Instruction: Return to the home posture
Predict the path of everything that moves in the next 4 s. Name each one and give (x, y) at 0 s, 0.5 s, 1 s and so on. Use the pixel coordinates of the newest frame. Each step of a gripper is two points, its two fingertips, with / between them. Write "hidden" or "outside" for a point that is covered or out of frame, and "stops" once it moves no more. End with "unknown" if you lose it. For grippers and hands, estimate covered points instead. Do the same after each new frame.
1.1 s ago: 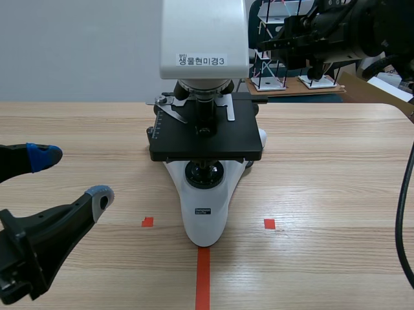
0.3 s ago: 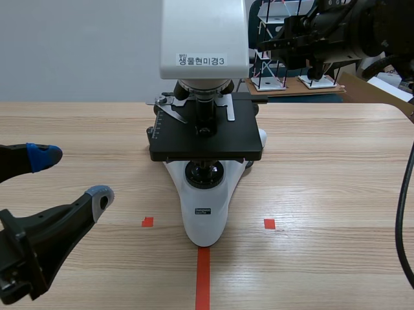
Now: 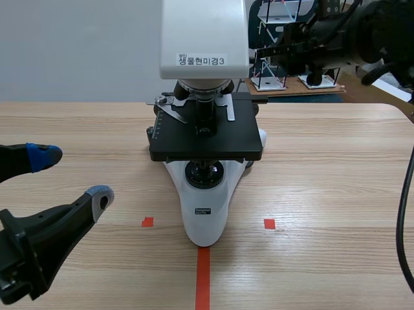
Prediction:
robot's right gripper: (271, 53)/(271, 53) (292, 41)/(299, 40) (276, 140)/(334, 95) (275, 211)/(331, 144) (275, 205)/(332, 139) stops

